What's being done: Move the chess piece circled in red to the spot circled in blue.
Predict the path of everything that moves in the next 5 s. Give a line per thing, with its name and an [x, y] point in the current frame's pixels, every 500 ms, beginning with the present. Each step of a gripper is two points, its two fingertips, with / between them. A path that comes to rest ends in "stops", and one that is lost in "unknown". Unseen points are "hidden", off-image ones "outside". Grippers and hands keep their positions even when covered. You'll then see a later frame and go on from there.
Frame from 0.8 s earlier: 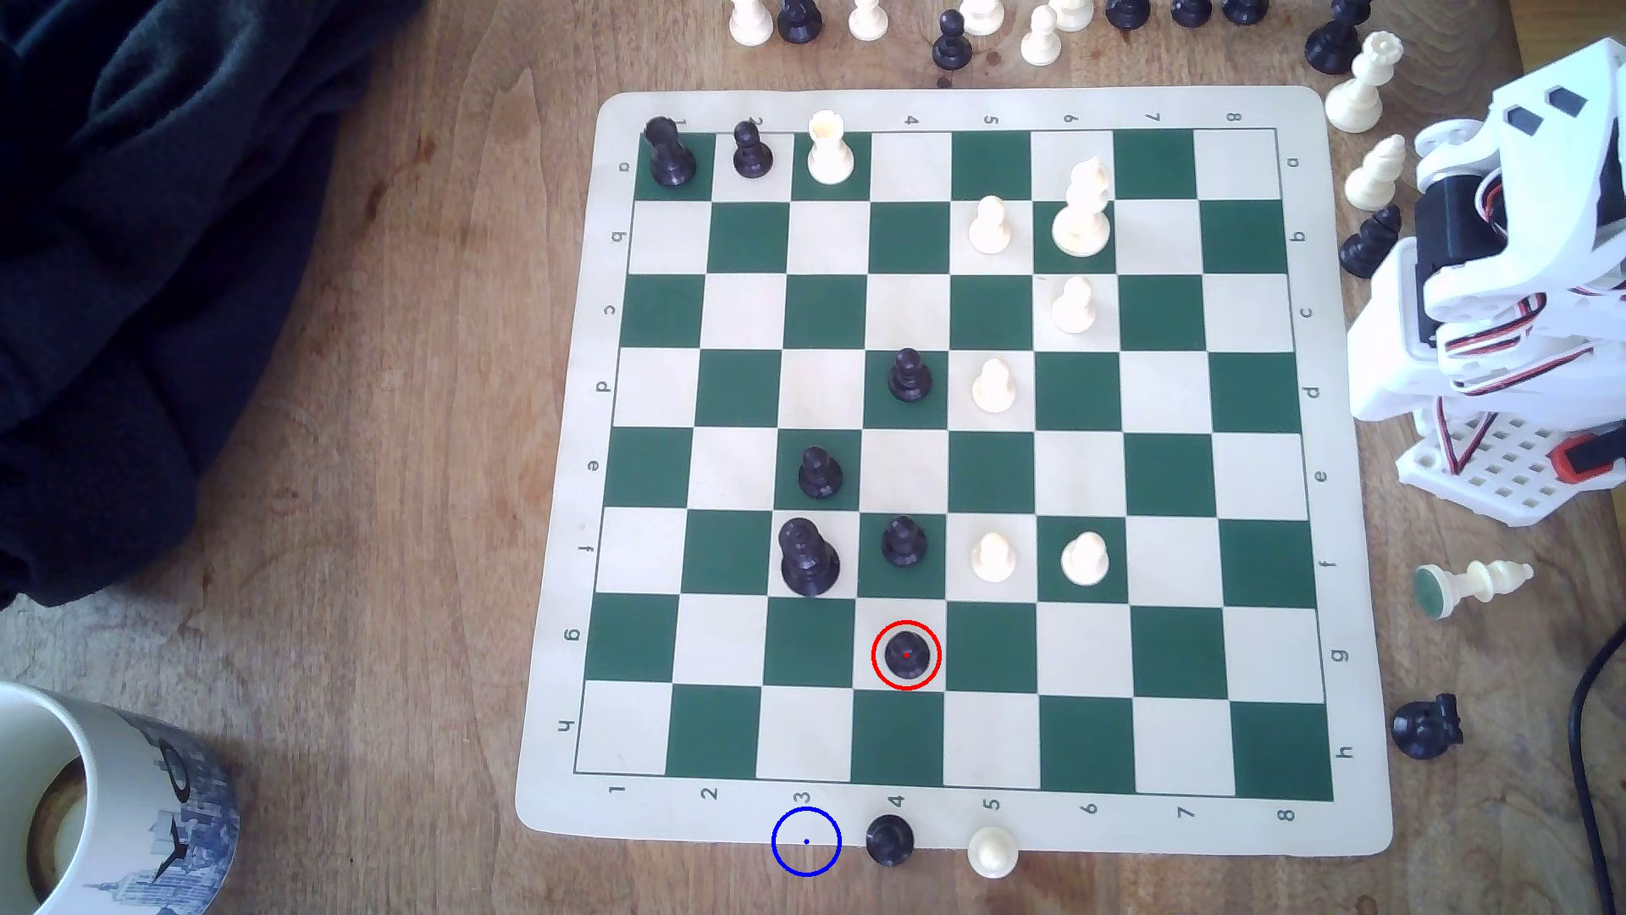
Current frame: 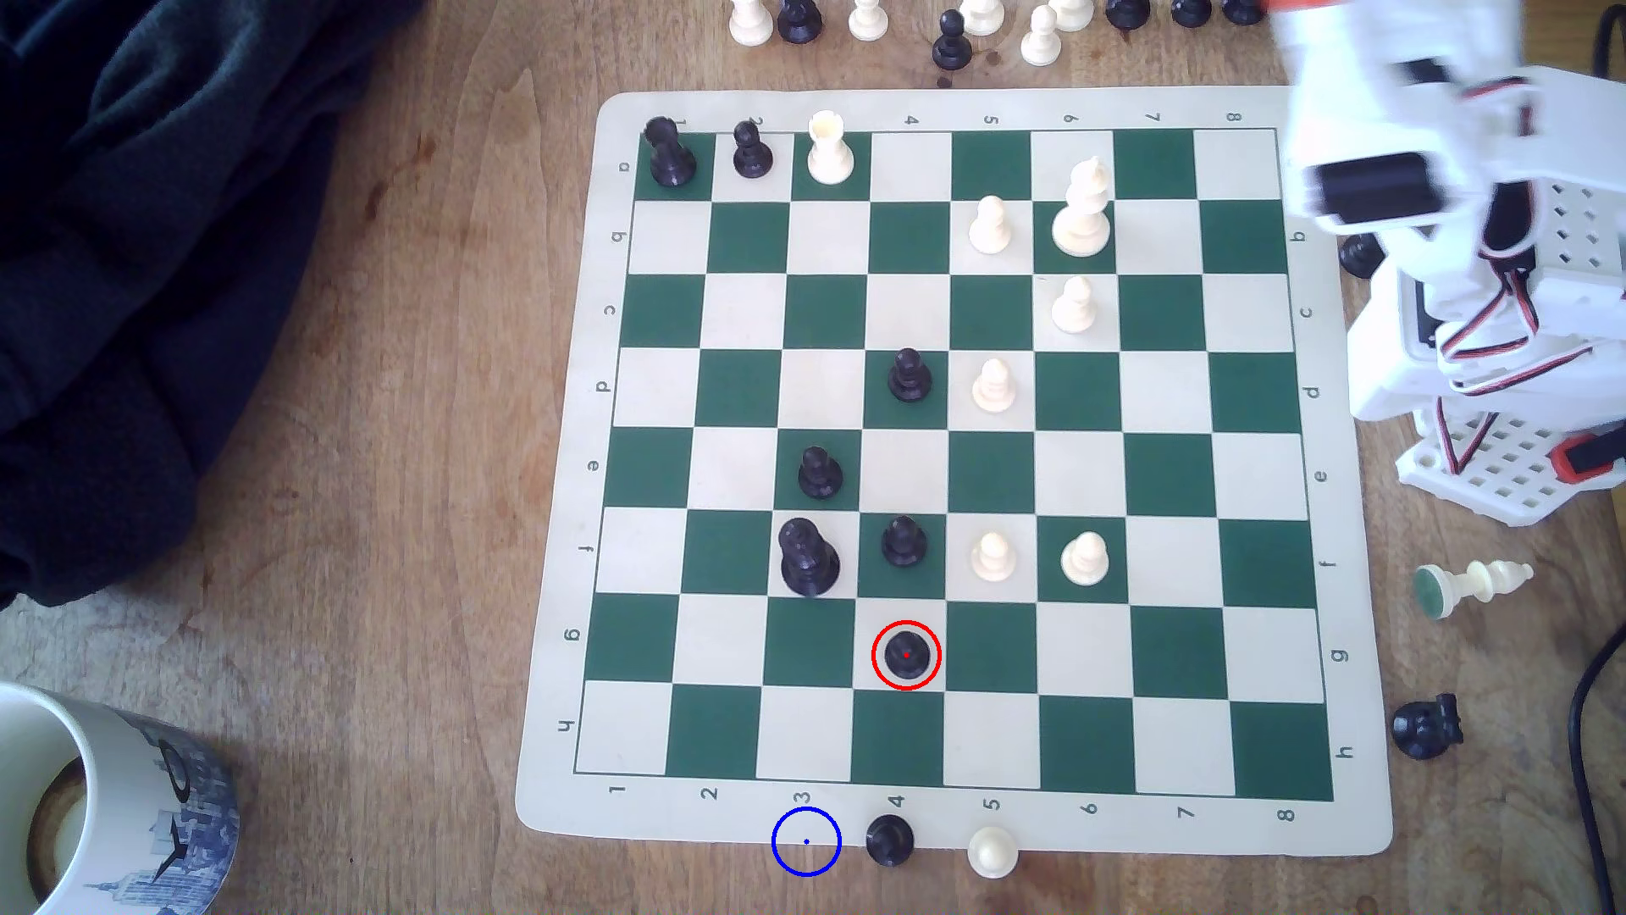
gripper: outside [984, 123]/[987, 130] [1016, 459]/[1041, 452] [960, 604]/[995, 589] [969, 653]/[1004, 636] [935, 674]/[968, 658] [900, 668]/[934, 653] [888, 669]/[920, 656] [885, 671]/[914, 659] [890, 678]/[905, 671] [864, 680]/[879, 673]

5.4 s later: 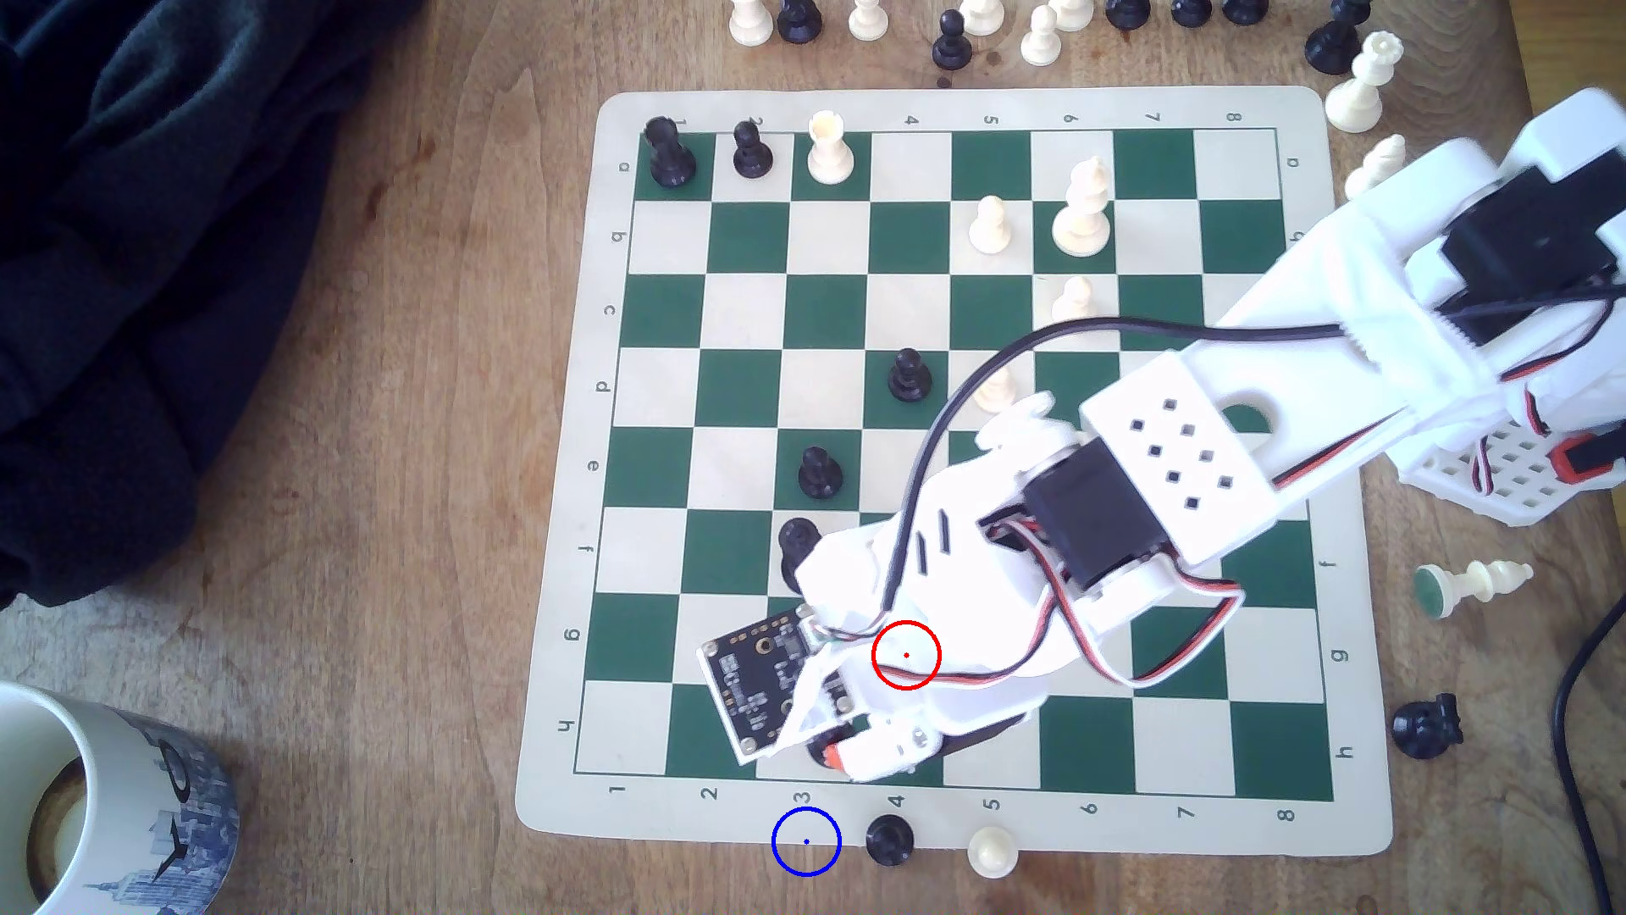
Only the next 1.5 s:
black pawn: [831, 745] [801, 811] [786, 836] [789, 844]
gripper: [823, 762]/[837, 754] [800, 839]/[814, 830] [780, 858]/[795, 849] [799, 867]/[812, 858]

